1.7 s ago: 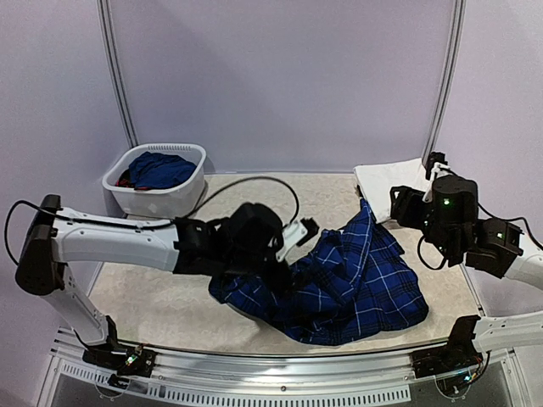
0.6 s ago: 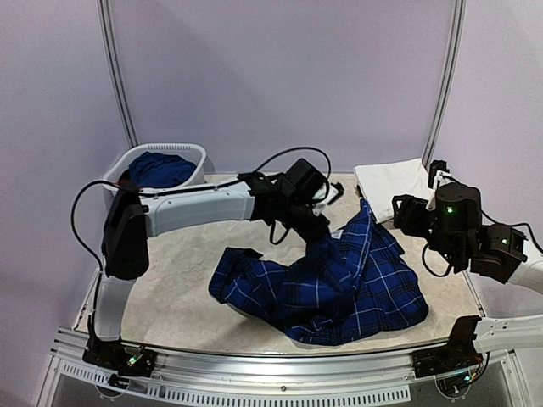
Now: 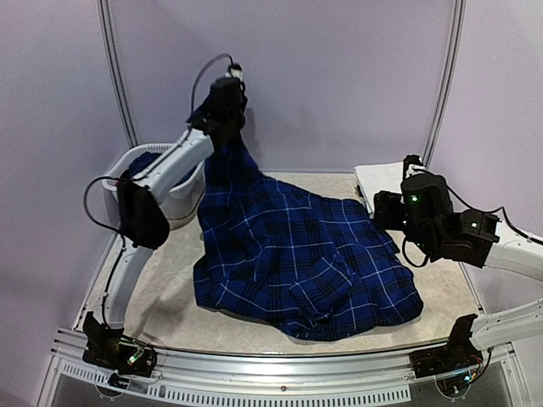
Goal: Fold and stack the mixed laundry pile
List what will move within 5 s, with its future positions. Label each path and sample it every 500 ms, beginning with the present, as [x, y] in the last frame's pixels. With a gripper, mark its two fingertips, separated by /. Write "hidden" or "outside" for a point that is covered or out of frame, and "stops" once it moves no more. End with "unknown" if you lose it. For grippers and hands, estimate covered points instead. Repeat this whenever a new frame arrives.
blue plaid shirt: [293, 254] [294, 258] [296, 262] [296, 263] [291, 258] [283, 246] stops
robot's left gripper: [215, 94]/[231, 97] [229, 130]/[254, 145] [216, 191]/[241, 203] [215, 253]/[231, 258] [203, 248]/[219, 250] [194, 231]/[209, 233] [185, 219]/[204, 221] [185, 214]/[208, 219] [178, 234]/[201, 238] [169, 235]/[192, 236] [171, 237]/[192, 238]
robot's right gripper: [375, 197]/[401, 201] [353, 199]/[379, 202] [316, 205]/[337, 206] [311, 217]/[328, 220] [321, 206]/[335, 212] [320, 191]/[331, 198] [303, 182]/[314, 187] [294, 176]/[311, 178] [308, 241]/[329, 240] [304, 238]/[325, 237] [305, 246]/[322, 246]

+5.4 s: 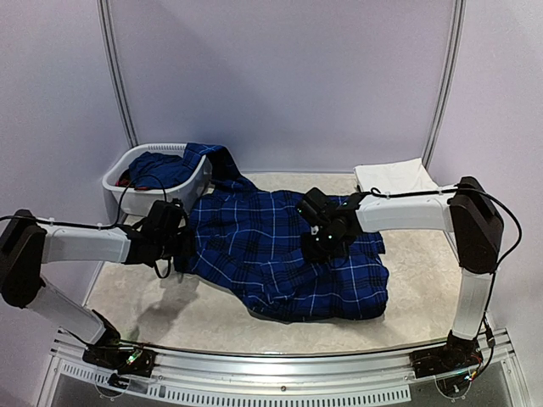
blue plaid shirt: [283, 245] [283, 247] [278, 256] [274, 262] [274, 264] [274, 264] [274, 264] [273, 264] [272, 264] [270, 265] [270, 268]
robot's left gripper: [175, 240]/[194, 240] [172, 231]/[191, 231] [162, 228]/[181, 227] [156, 233]/[175, 232] [182, 254]/[197, 256] [182, 269]/[197, 271] [195, 290]/[208, 291] [212, 286]/[212, 286] [182, 278]/[182, 278] [165, 288]/[165, 288] [150, 299]/[178, 294]
robot's right gripper: [310, 257]/[311, 257] [284, 266]/[285, 265] [238, 322]/[245, 312] [287, 264]/[313, 253] [353, 273]/[375, 270] [383, 294]/[406, 297] [377, 297]/[396, 302] [370, 300]/[387, 305] [385, 300]/[386, 300] [411, 298]/[411, 298] [396, 293]/[420, 301]

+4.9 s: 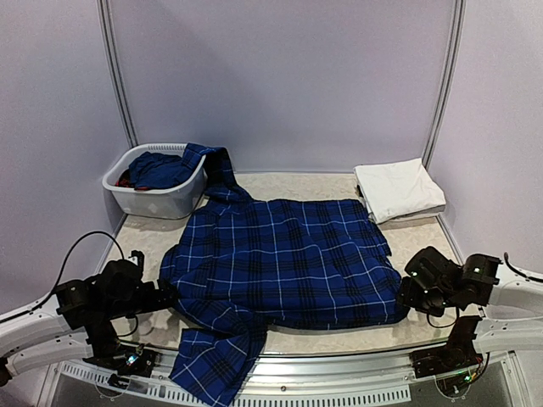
blue plaid shirt: [270, 268] [270, 268] [270, 268] [270, 268] [270, 268] [271, 269] [271, 269] [270, 263] [269, 256] stops
robot's left gripper: [151, 298]/[177, 292] [171, 305]/[190, 306] [179, 311]/[204, 311] [192, 314]/[215, 322] [209, 333]/[229, 354] [216, 336]/[233, 354] [224, 343]/[224, 343] [226, 303]/[226, 303] [216, 245]/[216, 245] [212, 241]/[212, 241] [207, 240]/[207, 240]
robot's right gripper: [397, 295]/[421, 302] [389, 304]/[406, 308] [384, 307]/[400, 310] [381, 314]/[397, 318] [378, 312]/[393, 315] [380, 311]/[393, 314] [389, 311]/[390, 311] [397, 284]/[397, 284] [399, 267]/[399, 267] [392, 250]/[393, 250] [371, 242]/[371, 242]

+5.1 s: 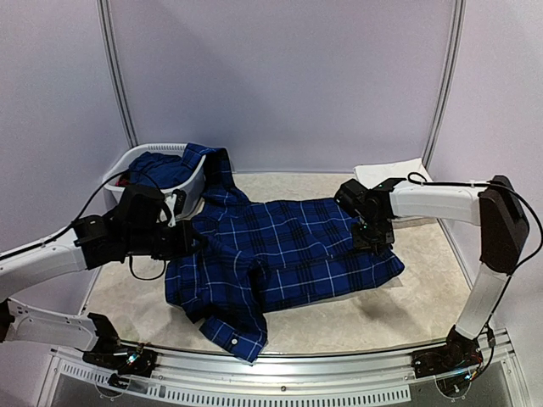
blue plaid shirt: [268, 255] [268, 255] [268, 255] [268, 255] [268, 255] [268, 255] [271, 253] [276, 250] stops
robot's left gripper: [207, 242]/[207, 242] [210, 249]/[215, 247] [172, 236]/[201, 228] [149, 269]/[175, 264] [151, 268]/[176, 263] [151, 267]/[174, 262] [163, 269]/[183, 268] [193, 276]/[208, 280] [216, 293]/[230, 299] [207, 295]/[221, 300] [211, 294]/[225, 299]
robot's right gripper: [372, 243]/[372, 243] [370, 241]/[376, 241] [352, 213]/[377, 211] [266, 289]/[288, 282] [259, 326]/[278, 322] [264, 329]/[267, 328] [276, 289]/[277, 289] [312, 227]/[313, 227] [350, 204]/[350, 203] [367, 214]/[367, 213] [341, 208]/[362, 201]

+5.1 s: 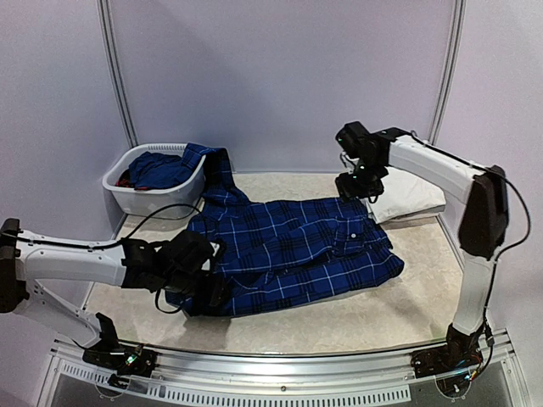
robot's left gripper: [215, 288]/[229, 293] [214, 265]/[230, 270] [204, 277]/[220, 282] [205, 275]/[220, 279] [204, 277]/[218, 282] [203, 277]/[217, 281] [201, 279]/[215, 283] stops
robot's right gripper: [343, 200]/[365, 195] [353, 229]/[372, 234] [341, 240]/[357, 247] [348, 249]/[364, 257] [345, 253]/[359, 260] [349, 251]/[354, 254] [352, 245]/[352, 245] [354, 240]/[358, 242] [348, 233]/[355, 236] [349, 242]/[355, 244] [358, 244]/[358, 244]

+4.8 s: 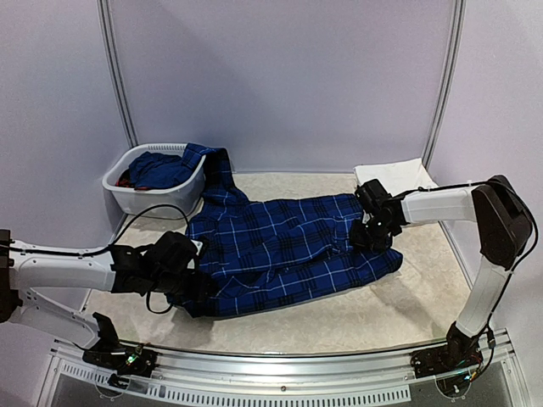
robot's left gripper: [201, 283]/[214, 287] [201, 288]/[213, 291] [200, 291]/[212, 294] [201, 292]/[213, 295] [202, 293]/[214, 296] [203, 293]/[214, 296] [203, 293]/[215, 296] [202, 293]/[213, 296] [200, 292]/[211, 295] [183, 278]/[200, 281] [214, 287]/[224, 289]
robot's right gripper: [356, 246]/[356, 246] [359, 220]/[365, 222] [356, 230]/[368, 232] [356, 239]/[364, 240] [354, 232]/[364, 232] [360, 239]/[360, 239] [362, 224]/[362, 224] [380, 209]/[380, 209] [395, 245]/[396, 245] [389, 246]/[400, 249] [382, 239]/[383, 239]

